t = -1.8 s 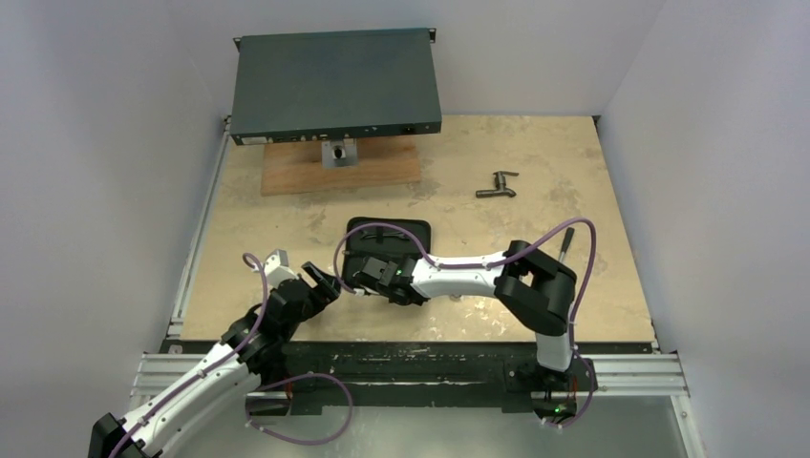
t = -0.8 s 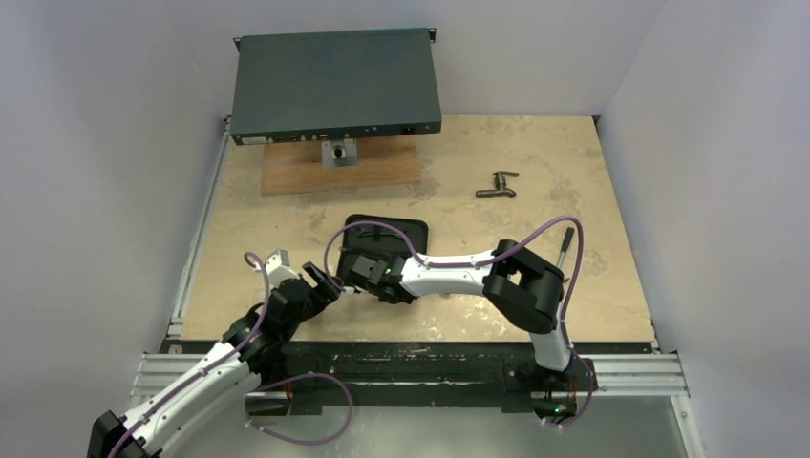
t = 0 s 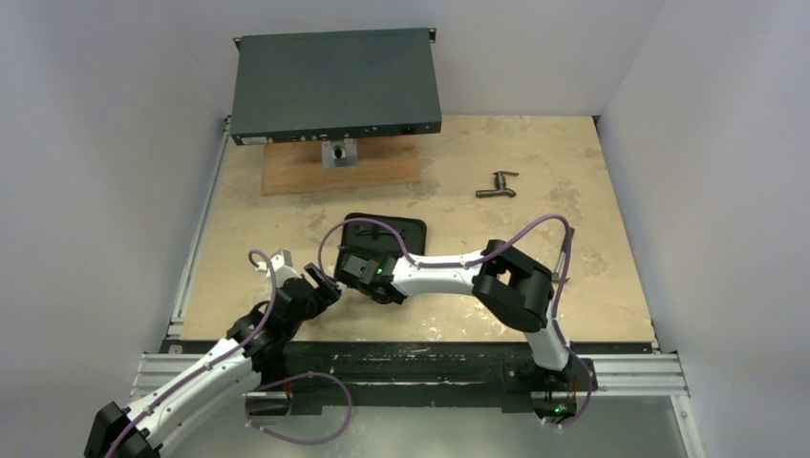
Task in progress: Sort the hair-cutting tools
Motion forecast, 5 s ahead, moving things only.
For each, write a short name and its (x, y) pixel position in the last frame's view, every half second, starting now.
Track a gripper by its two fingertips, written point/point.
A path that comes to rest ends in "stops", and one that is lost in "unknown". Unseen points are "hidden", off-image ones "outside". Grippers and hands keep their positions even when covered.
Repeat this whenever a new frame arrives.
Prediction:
open black tool case: (381, 251) (381, 251) (381, 252) (381, 252) (381, 252) (383, 250) (402, 249) (418, 249) stops
silver hair scissors: hidden hidden (415, 272) (415, 272) (415, 272) (415, 272) (426, 284) (434, 295) stops
robot's left gripper: (320, 295)/(340, 282) (321, 294)/(340, 281) (321, 293)/(341, 281) (339, 297)/(360, 288) (344, 292)/(365, 283) (351, 284)/(372, 274) (365, 271)/(383, 264) (381, 263)/(395, 259) (371, 263)/(394, 257) (339, 278)/(362, 269) (336, 286)/(359, 276)
robot's right gripper: (413, 270)/(413, 267) (411, 278)/(412, 264) (407, 243)/(421, 227) (425, 227)/(445, 223) (414, 227)/(432, 225) (419, 226)/(421, 226) (445, 247)/(447, 247) (455, 255)/(459, 256) (445, 283)/(460, 281) (420, 299)/(442, 287) (421, 311)/(444, 296)

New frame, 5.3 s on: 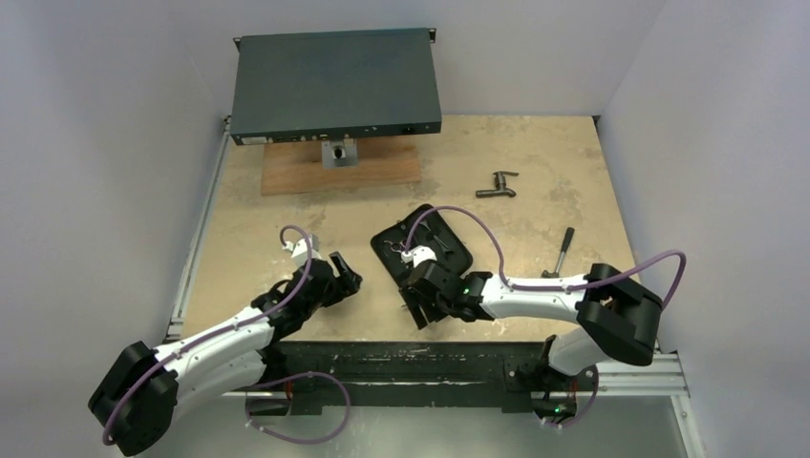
silver hair scissors: (434, 301) (433, 300) (433, 299) (419, 315) (409, 334) hidden hidden hidden hidden (404, 335) (404, 334)
robot's left gripper: (336, 287)/(359, 277) (337, 288)/(359, 279) (338, 289)/(360, 278) (338, 289)/(360, 279) (339, 288)/(360, 278) (325, 289)/(347, 277) (317, 294)/(339, 281) stops
robot's right gripper: (416, 315)/(438, 301) (407, 306)/(429, 295) (433, 291)/(457, 291) (418, 310)/(440, 309) (415, 311)/(437, 303) (403, 340)/(421, 320) (403, 343)/(419, 320) (392, 345)/(406, 320) (391, 340)/(401, 324) (394, 328)/(396, 326) (397, 315)/(400, 313)

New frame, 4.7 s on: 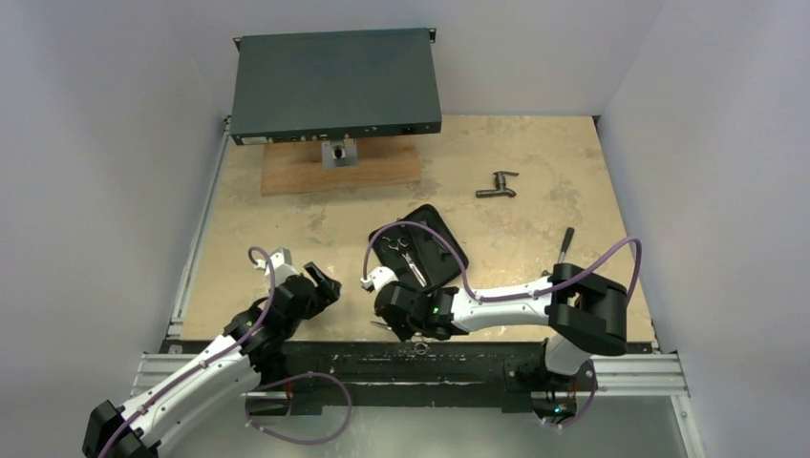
silver hair scissors: (404, 334) (404, 334) (404, 334) (404, 334) (411, 324) (426, 294) (422, 291) (422, 295) stops
robot's left gripper: (316, 297)/(338, 284) (317, 297)/(339, 283) (320, 296)/(341, 283) (321, 296)/(342, 283) (321, 296)/(342, 283) (330, 291)/(351, 278) (348, 272)/(368, 260) (354, 266)/(371, 256) (374, 234)/(375, 233) (385, 235)/(385, 235) (384, 236)/(385, 235)
robot's right gripper: (394, 325)/(396, 323) (395, 327)/(411, 310) (400, 337)/(413, 322) (395, 333)/(399, 328) (405, 324)/(407, 322) (426, 282)/(429, 280) (416, 285)/(418, 283) (417, 291)/(420, 289) (417, 289)/(419, 288) (421, 292)/(424, 290) (423, 295)/(425, 294)

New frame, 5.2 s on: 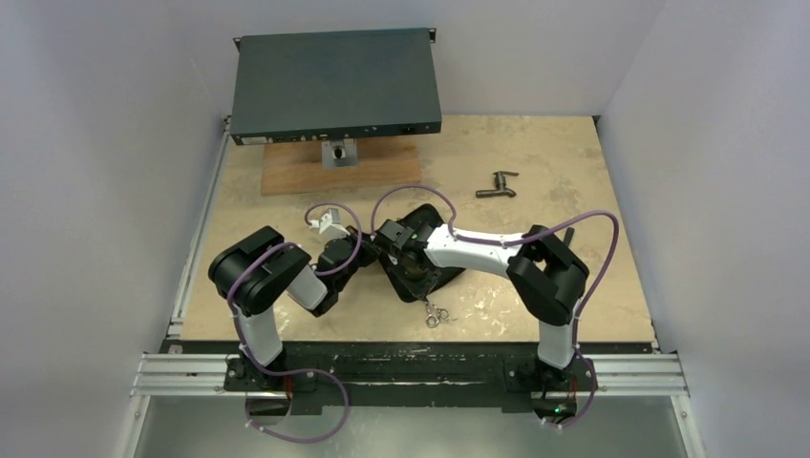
open black tool case: (421, 252) (421, 252) (420, 249) (418, 243) (418, 243) (418, 243) (418, 243) (418, 243) (421, 246) (423, 258) (421, 272)
silver hair scissors: (425, 297) (424, 297) (418, 289) (408, 278) (408, 280) (408, 280) (408, 280) (408, 280) (408, 282) (409, 295) (411, 312)
robot's left gripper: (384, 235)/(385, 234) (384, 237)/(384, 237) (384, 240)/(385, 239) (386, 241)/(387, 240) (381, 241)/(382, 241) (365, 244)/(375, 238) (353, 272)/(370, 269) (352, 291)/(369, 291) (361, 300)/(378, 302) (371, 300)/(397, 306) (395, 306)/(423, 314)
robot's right gripper: (422, 295)/(424, 293) (420, 295)/(422, 293) (413, 284)/(416, 283) (404, 270)/(407, 269) (400, 270)/(412, 265) (424, 263)/(447, 258) (448, 223)/(472, 228) (445, 232)/(460, 235) (454, 251)/(457, 252) (456, 271)/(458, 272) (455, 280)/(462, 282)

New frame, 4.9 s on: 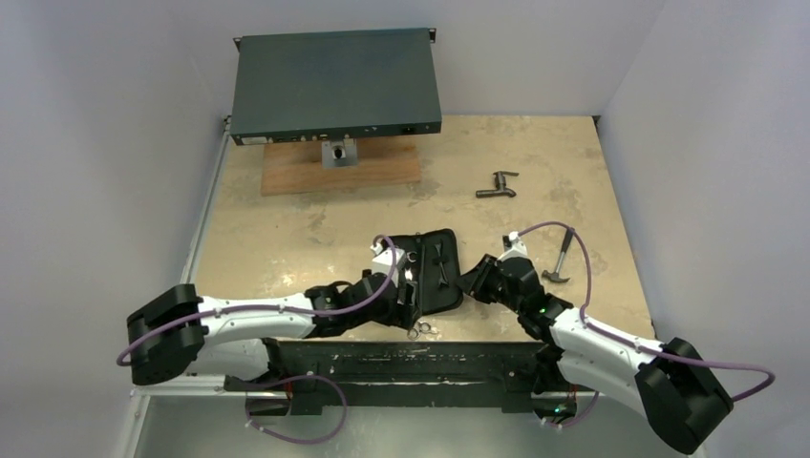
open black tool case: (421, 272) (421, 272) (421, 272) (421, 271) (421, 271) (422, 271) (425, 272) (439, 283) stops
silver hair scissors: (411, 311) (410, 312) (405, 315) (395, 316) (384, 312) (381, 310) (380, 313) (388, 318) (396, 319) stops
robot's left gripper: (392, 303)/(420, 312) (397, 311)/(427, 317) (402, 312)/(412, 314) (390, 314)/(393, 314) (384, 307)/(386, 308) (378, 311)/(380, 312) (377, 315)/(380, 316) (391, 315)/(393, 316) (397, 325)/(399, 326) stops
robot's right gripper: (455, 279)/(461, 281) (455, 281)/(463, 283) (455, 279)/(462, 281) (455, 279)/(463, 281) (452, 279)/(466, 283) (447, 254)/(459, 257) (456, 256)/(457, 256) (473, 274)/(475, 275) stops

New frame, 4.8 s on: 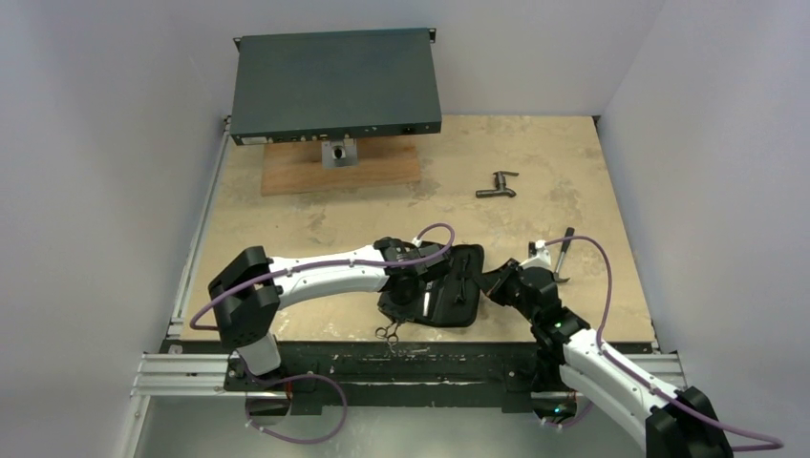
silver hair scissors: (397, 318) (397, 318) (400, 320) (402, 313) (406, 305) (407, 298) (409, 290) stops
robot's left gripper: (396, 321)/(399, 322) (397, 323)/(399, 324) (400, 323)/(402, 324) (403, 314)/(405, 314) (407, 306)/(409, 306) (405, 299)/(408, 300) (404, 288)/(406, 289) (401, 277)/(418, 287) (370, 294)/(393, 297) (373, 309)/(392, 303) (382, 304)/(392, 298)

